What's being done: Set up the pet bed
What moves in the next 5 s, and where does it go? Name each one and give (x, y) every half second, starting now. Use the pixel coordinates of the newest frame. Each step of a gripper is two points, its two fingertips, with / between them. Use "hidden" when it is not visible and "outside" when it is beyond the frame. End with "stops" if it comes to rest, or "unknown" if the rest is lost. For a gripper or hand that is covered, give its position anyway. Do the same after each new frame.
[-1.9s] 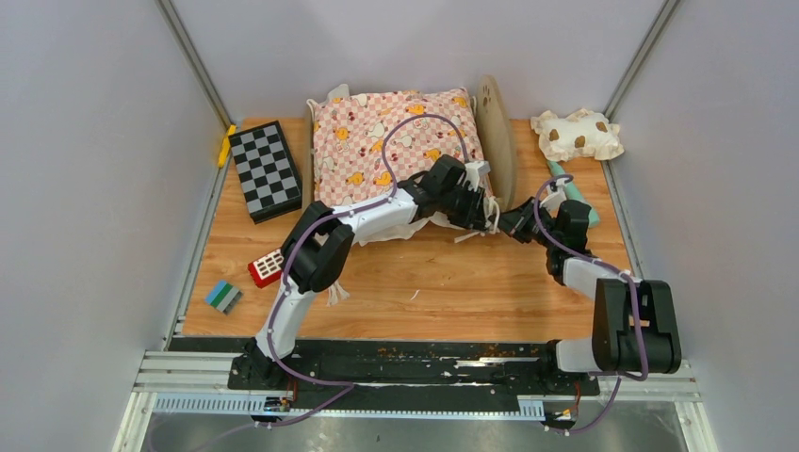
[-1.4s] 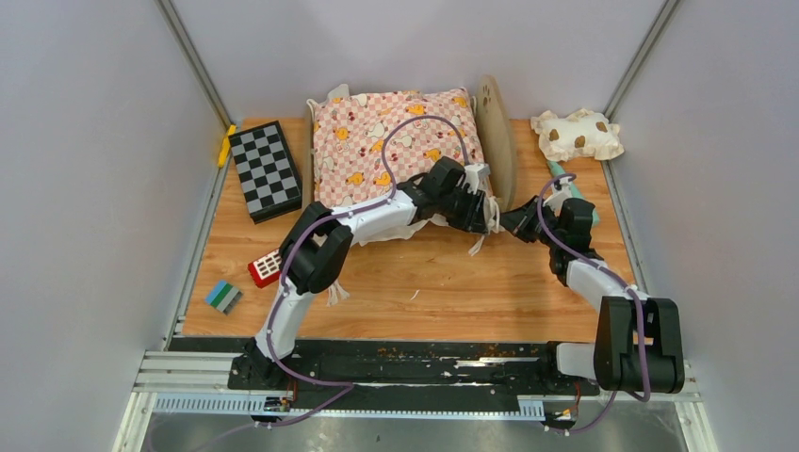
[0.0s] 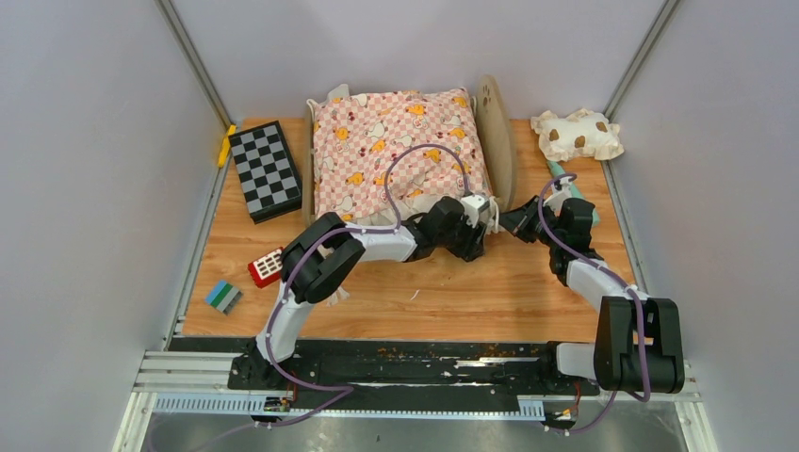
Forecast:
robot's left gripper: (472, 243)/(484, 251) (478, 236)/(483, 238) (481, 234)/(481, 234) (480, 236)/(480, 236) (475, 231)/(475, 231) (465, 221)/(465, 221) (467, 222)/(467, 222) (469, 225)/(469, 225) stops
robot's right gripper: (495, 215)/(495, 216) (495, 214)/(496, 215) (502, 215)/(503, 215) (520, 228)/(521, 228) (524, 237)/(525, 238) (525, 237)/(526, 238) (525, 224)/(536, 233) (512, 225)/(518, 244) (517, 225)/(513, 248) (506, 228)/(499, 250) (505, 224)/(498, 242)

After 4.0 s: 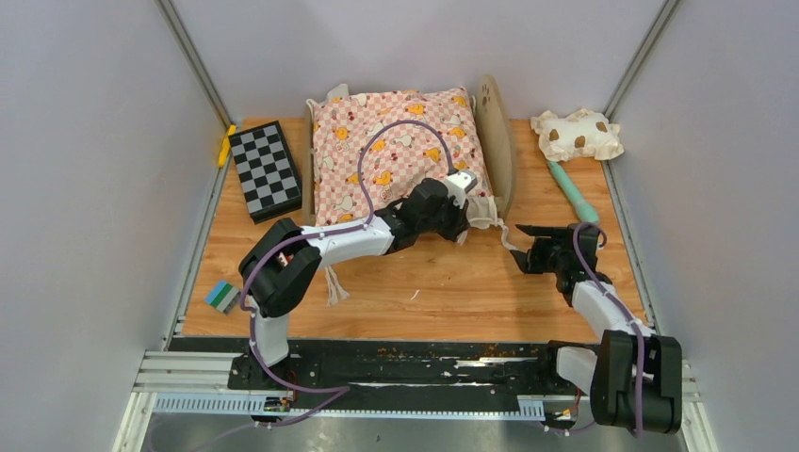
robot's left gripper: (469, 225)/(469, 225) (469, 227)/(469, 227) (469, 228)/(469, 228) (470, 229)/(470, 229) (470, 229)/(470, 229) (473, 225)/(473, 225) (471, 204)/(471, 204) (450, 183)/(450, 183) (421, 151)/(421, 151) (422, 168)/(422, 168) (364, 175)/(388, 180)
robot's right gripper: (517, 226)/(512, 248) (505, 227)/(498, 250) (505, 224)/(498, 242) (506, 219)/(500, 232) (504, 215)/(502, 218) (510, 221)/(509, 222) (526, 218)/(525, 219) (521, 221)/(521, 222) (525, 225)/(525, 226) (522, 213)/(521, 224) (534, 192)/(543, 219)

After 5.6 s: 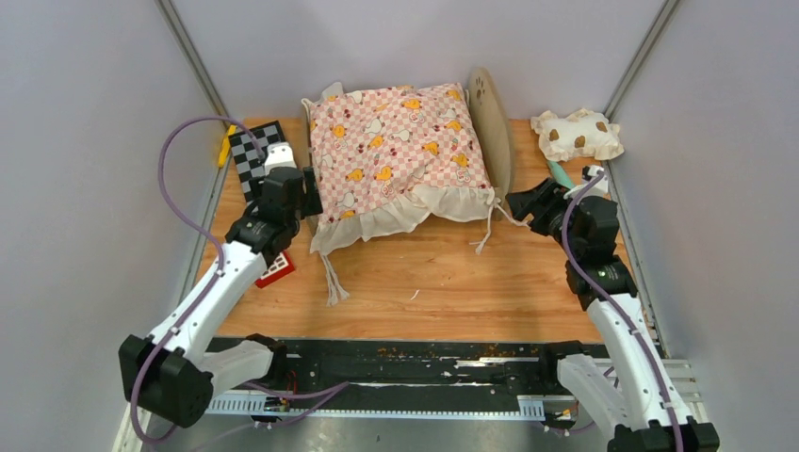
pink patterned cushion with ruffle and ties: (396, 160) (396, 160) (400, 162) (414, 170) (427, 177) stops
wooden pet bed frame: (408, 151) (408, 151) (413, 154) (427, 161) (441, 169) stops
robot's left gripper: (279, 202)/(312, 195) (297, 199)/(312, 197) (310, 198)/(310, 198) (342, 216)/(344, 216) (317, 223)/(342, 220) (316, 283)/(338, 280) (329, 285)/(343, 283) (340, 293)/(340, 293) (345, 281)/(345, 281) (339, 287)/(339, 287) (337, 286)/(337, 286)
robot's right gripper: (509, 195)/(529, 204) (511, 221)/(531, 225) (513, 229)/(533, 232) (503, 239)/(521, 239) (445, 267)/(466, 257) (410, 279)/(433, 267) (420, 274)/(444, 263) (428, 274)/(453, 264) (410, 273)/(436, 262) (368, 254)/(398, 242) (366, 263)/(392, 259)

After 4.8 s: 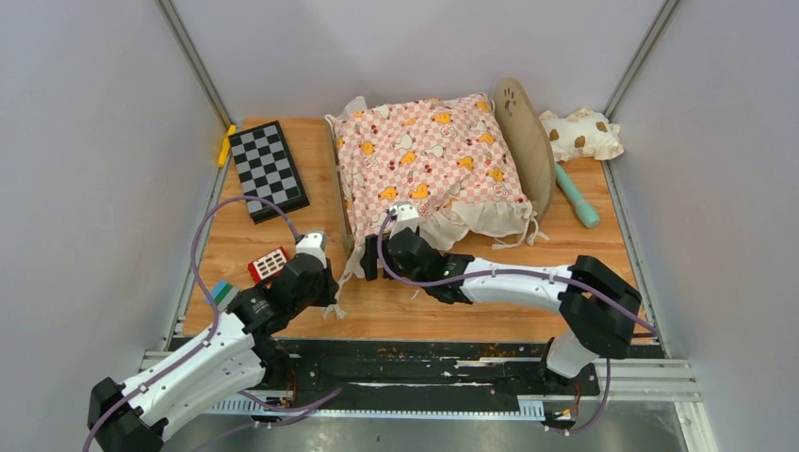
robot's left gripper: (338, 286)/(338, 286) (337, 286)/(337, 286) (331, 284)/(331, 284) (336, 278)/(336, 278) (339, 294)/(349, 295) (339, 286)/(355, 288) (351, 271)/(363, 273) (354, 270)/(365, 273) (355, 270)/(364, 272) (356, 274)/(356, 274) (350, 267)/(350, 267)
robot's right gripper: (363, 261)/(392, 254) (378, 254)/(388, 253) (392, 244)/(394, 243) (398, 244)/(408, 242) (408, 240)/(424, 238) (414, 245)/(431, 242) (418, 248)/(434, 245) (419, 250)/(436, 247) (421, 250)/(437, 247) (421, 249)/(438, 246) (412, 253)/(429, 249)

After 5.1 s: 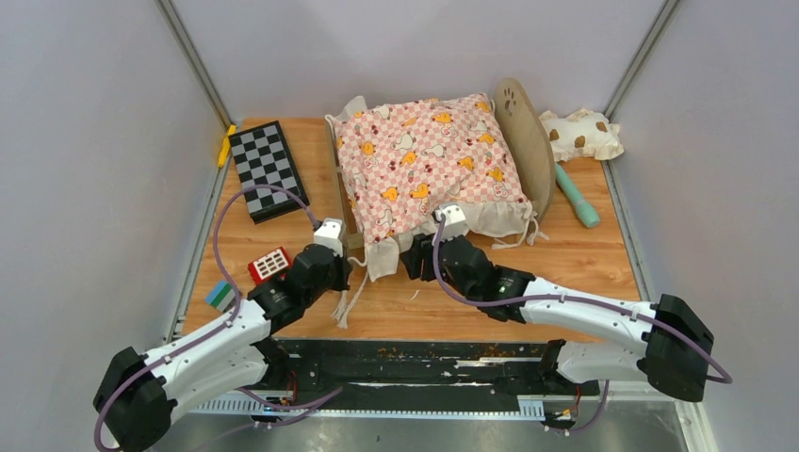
robot's left gripper: (351, 266)/(351, 266) (354, 241)/(354, 241) (363, 211)/(363, 211) (367, 199)/(367, 199) (366, 192)/(366, 192) (363, 192)/(363, 192) (364, 186)/(364, 186) (367, 185)/(367, 185) (359, 204)/(359, 204) (353, 205)/(355, 210) (358, 202)/(358, 202)
robot's right gripper: (402, 255)/(418, 250) (398, 256)/(413, 251) (408, 257)/(424, 252) (418, 258)/(435, 253) (421, 261)/(437, 257) (423, 265)/(439, 260) (422, 268)/(439, 264) stops

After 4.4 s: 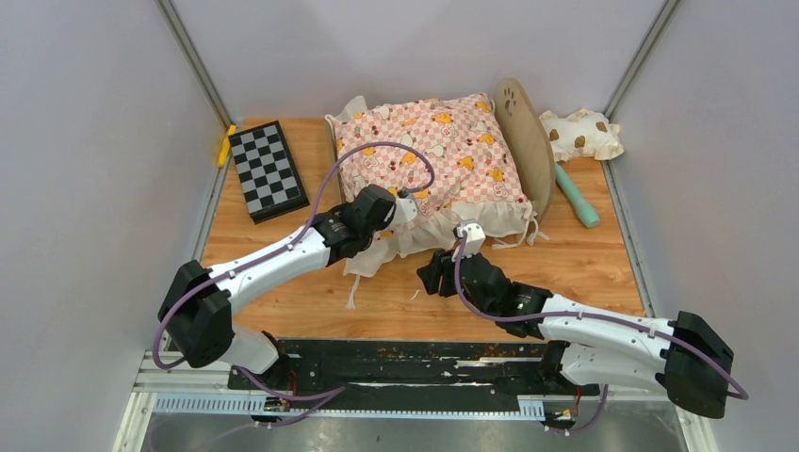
robot's left gripper: (353, 205)/(355, 211) (357, 204)/(357, 204) (361, 193)/(361, 193) (352, 195)/(352, 195) (356, 192)/(356, 192) (353, 210)/(353, 211) (362, 189)/(364, 204) (344, 174)/(359, 201) (303, 206)/(341, 212) (286, 225)/(323, 222) (280, 230)/(317, 227)
robot's right gripper: (419, 271)/(435, 267) (419, 271)/(435, 267) (419, 271)/(435, 267) (418, 271)/(434, 267) (418, 271)/(434, 267) (418, 271)/(434, 267) (419, 270)/(435, 266) (422, 270)/(439, 265) (373, 231)/(394, 218) (368, 194)/(389, 184) (360, 205)/(379, 196)

